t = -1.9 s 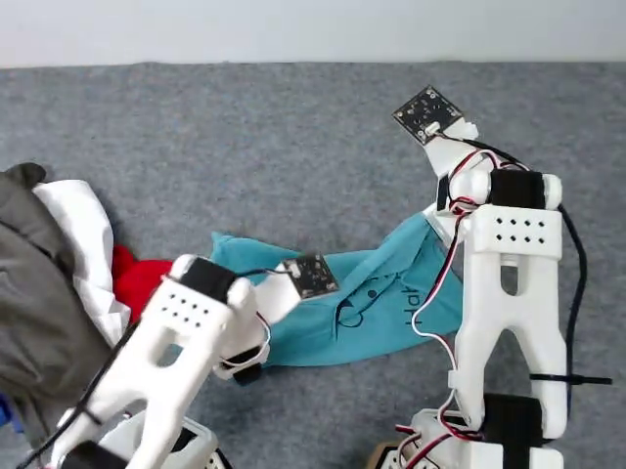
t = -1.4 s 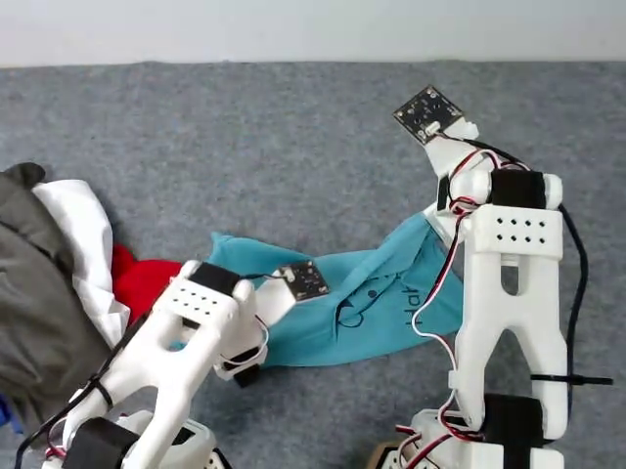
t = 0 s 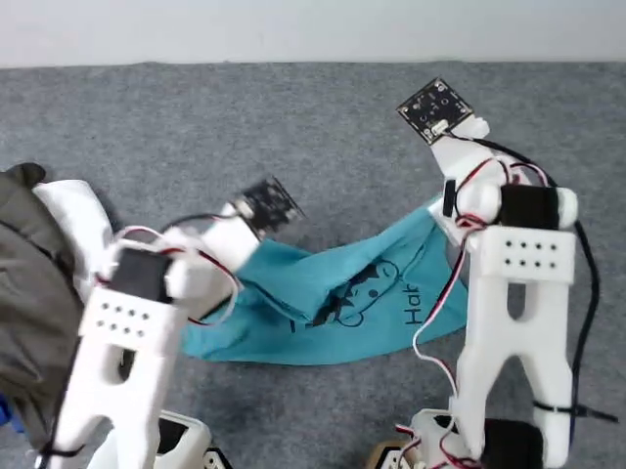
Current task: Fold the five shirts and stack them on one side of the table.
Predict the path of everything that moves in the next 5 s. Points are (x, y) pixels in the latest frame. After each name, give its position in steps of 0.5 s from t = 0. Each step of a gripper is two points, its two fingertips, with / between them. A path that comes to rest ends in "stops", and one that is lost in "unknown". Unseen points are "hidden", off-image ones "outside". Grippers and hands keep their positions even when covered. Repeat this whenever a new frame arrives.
teal printed t-shirt: (331, 295) (316, 266) (301, 238) (280, 234) (289, 265) (310, 238) (314, 235) (315, 254) (316, 263) (318, 273) (319, 279)
left gripper: (201, 289)/(194, 281) outside outside outside (106, 90)/(98, 84) (141, 66)/(134, 61) (178, 87)/(171, 81) (201, 149)/(194, 142) (207, 218)/(200, 212) (213, 288)/(206, 281) (219, 327)/(211, 319)
right gripper: (443, 205)/(435, 202) (502, 174)/(490, 176) (561, 142)/(545, 150) (607, 132)/(589, 143) (529, 171)/(517, 176) (466, 143)/(458, 142) (456, 131)/(448, 129) (453, 150)/(445, 148) (455, 203)/(448, 199) (458, 256)/(451, 251) (462, 286)/(454, 278)

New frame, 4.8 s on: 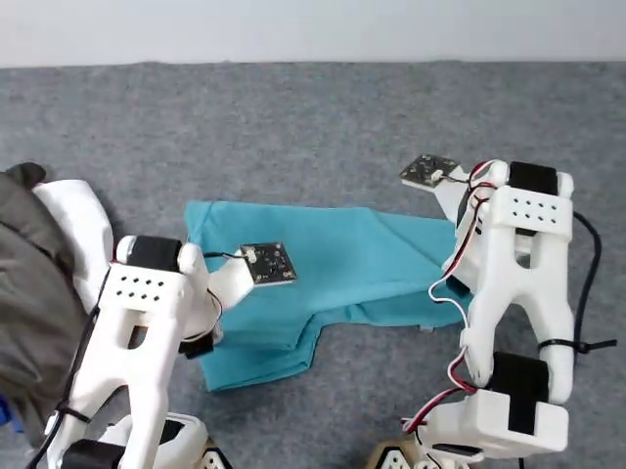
left gripper: (217, 330)/(210, 323) (223, 323)/(213, 313) (228, 316)/(216, 302) (234, 309)/(219, 291) (231, 273)/(212, 255) (237, 272)/(220, 252) (235, 268)/(217, 249) stops
right gripper: (460, 288)/(453, 281) (464, 283)/(455, 274) (469, 278)/(457, 266) (473, 274)/(459, 258) (468, 239)/(449, 226) (465, 227)/(447, 215) (467, 217)/(450, 205) (460, 237)/(445, 228) (456, 227)/(449, 221) (461, 225)/(455, 219) (467, 213)/(457, 207)

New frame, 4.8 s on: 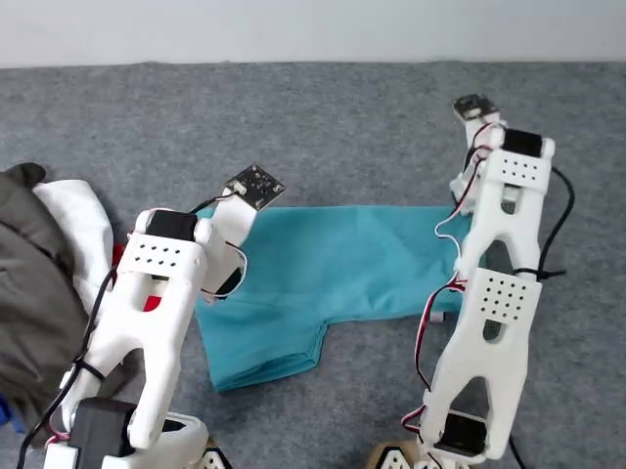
right gripper: (467, 211)/(460, 206) (468, 217)/(453, 207) (468, 228)/(452, 217) (464, 226)/(455, 219) (466, 221)/(458, 215) (469, 215)/(462, 209) (473, 209)/(465, 203) (469, 258)/(459, 242) (468, 300)/(458, 277) (467, 314)/(459, 296) (467, 299)/(461, 291)

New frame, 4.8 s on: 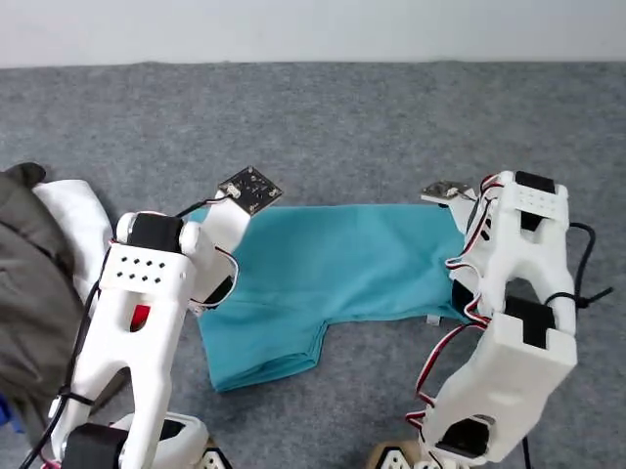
left gripper: (228, 277)/(210, 258) (228, 277)/(210, 258) (228, 277)/(210, 258) (228, 277)/(210, 258) (228, 279)/(211, 260) (236, 301)/(221, 280) (266, 349)/(256, 324) (267, 378)/(260, 346) (268, 377)/(263, 352) (268, 372)/(264, 360) (257, 365)/(254, 355)
right gripper: (464, 310)/(458, 301) (472, 283)/(466, 275) (481, 256)/(473, 249) (489, 230)/(481, 223) (462, 247)/(448, 233) (468, 264)/(455, 246) (512, 274)/(498, 256) (531, 302)/(518, 282) stops

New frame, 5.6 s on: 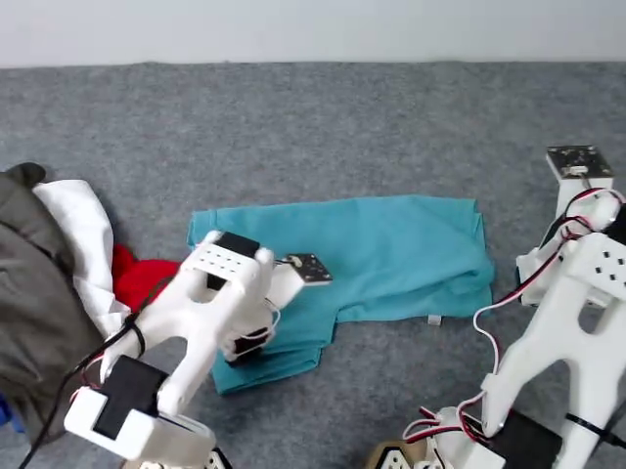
left gripper: (245, 358)/(242, 349) (225, 366)/(222, 358) (232, 369)/(226, 351) (204, 348)/(190, 328) (187, 335)/(168, 314) (184, 334)/(165, 314) (183, 335)/(165, 314) (183, 335)/(164, 315) (189, 339)/(171, 319) (213, 344)/(199, 323) (247, 348)/(239, 325)
right gripper: (533, 302)/(519, 282) (533, 302)/(519, 282) (518, 294)/(504, 276) (484, 293)/(471, 276) (456, 285)/(446, 271) (436, 266)/(430, 259) (459, 251)/(453, 244) (477, 244)/(469, 235) (480, 254)/(468, 240) (493, 269)/(480, 250) (526, 282)/(514, 262)

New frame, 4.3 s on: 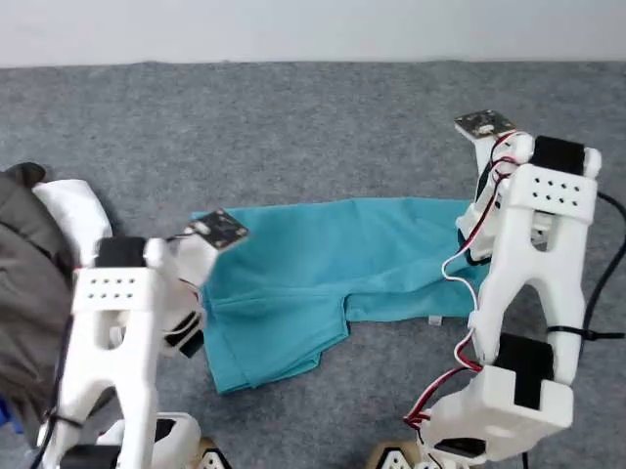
left gripper: (198, 345)/(181, 324) (236, 342)/(226, 320) (256, 365)/(250, 340) (237, 366)/(231, 340) (243, 375)/(238, 350) (258, 389)/(253, 363) (252, 379)/(248, 367) (243, 372)/(239, 363) (240, 364)/(238, 354) (242, 373)/(238, 352) (256, 387)/(252, 362)
right gripper: (477, 263)/(463, 244) (517, 278)/(505, 259) (527, 283)/(515, 263) (527, 283)/(515, 264) (518, 279)/(505, 259) (506, 274)/(492, 254) (518, 279)/(506, 260) (524, 275)/(512, 255) stops

